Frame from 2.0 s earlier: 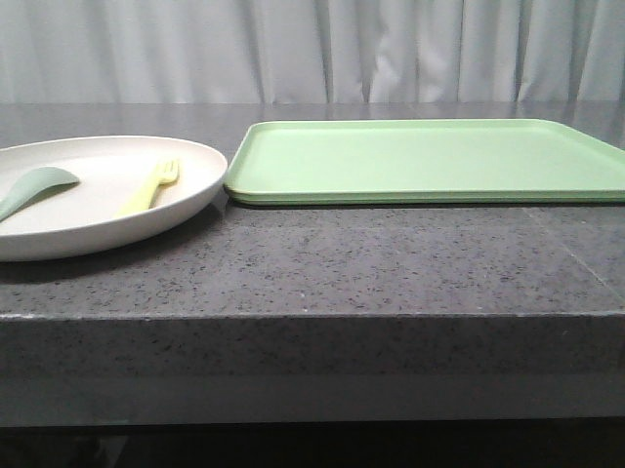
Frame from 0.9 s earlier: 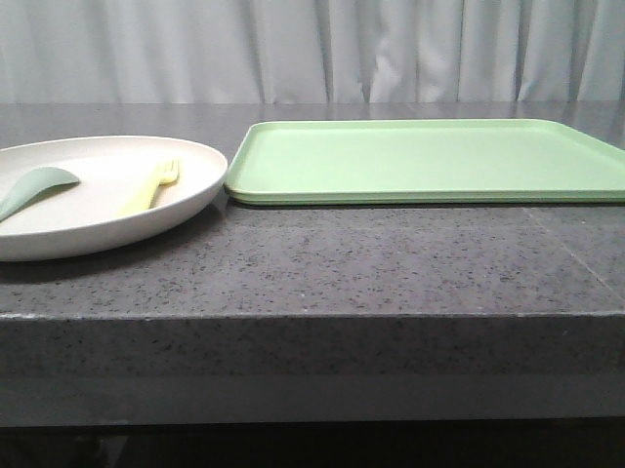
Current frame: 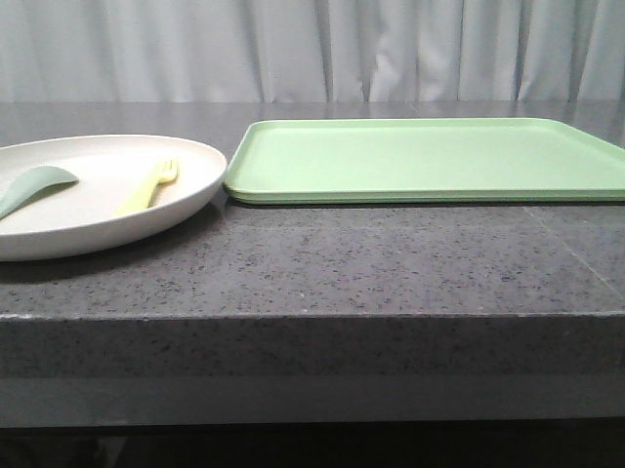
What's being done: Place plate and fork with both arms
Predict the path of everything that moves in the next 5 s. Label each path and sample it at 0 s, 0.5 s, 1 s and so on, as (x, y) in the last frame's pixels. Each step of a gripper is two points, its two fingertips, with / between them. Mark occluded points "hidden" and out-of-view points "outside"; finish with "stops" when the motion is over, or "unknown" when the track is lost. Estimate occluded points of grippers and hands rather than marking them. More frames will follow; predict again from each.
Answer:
cream round plate: (70, 197) (70, 197) (70, 197) (70, 197) (71, 197) (74, 196) (77, 183) (82, 150) (97, 118) (294, 108) (431, 122)
yellow plastic fork: (147, 189) (147, 189) (147, 189) (147, 189) (148, 189) (149, 188) (152, 178) (155, 154) (169, 131) (354, 115) (480, 128)
gray-green spoon: (29, 192) (29, 192) (29, 192) (29, 192) (30, 192) (33, 191) (35, 176) (36, 142) (49, 109) (246, 104) (379, 120)
robot's left gripper: outside outside outside outside outside outside outside outside outside (172, 93)/(175, 92) (319, 119)/(321, 118)

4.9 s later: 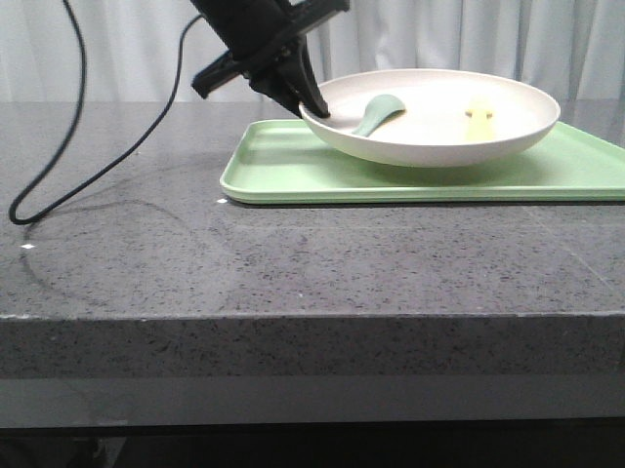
cream round plate: (430, 117) (438, 145) stops
yellow plastic fork: (479, 124) (484, 148) (484, 148) (484, 148) (484, 148) (484, 148) (484, 148) (484, 148) (484, 148) (484, 148) (485, 138)
gray-green spoon: (377, 116) (388, 142) stops
robot's left gripper: (314, 112)/(317, 111) (320, 132)/(336, 123) (309, 63)/(338, 46) outside outside outside outside outside stops
robot's right gripper: outside outside outside outside outside outside outside (453, 10)/(525, 24) (457, 125)/(522, 135) (452, 138)/(515, 148) (478, 144)/(491, 146)

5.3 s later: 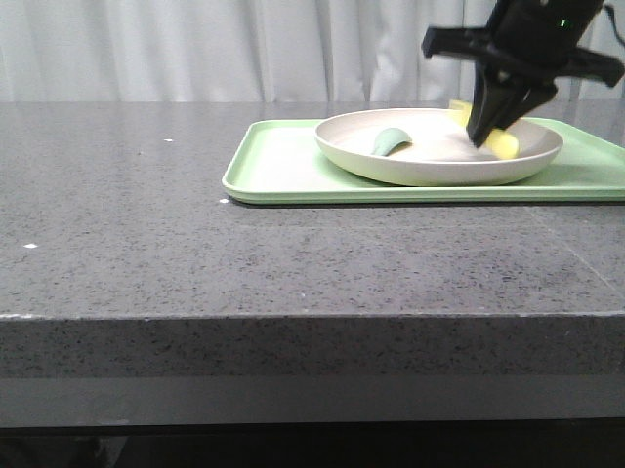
yellow plastic fork: (485, 131) (537, 140) (588, 148) (594, 159) (592, 164) stops
robot's right gripper: (483, 126)/(493, 127) (604, 66)/(615, 68) (598, 134)/(612, 135) (594, 89)/outside outside outside outside outside outside outside outside

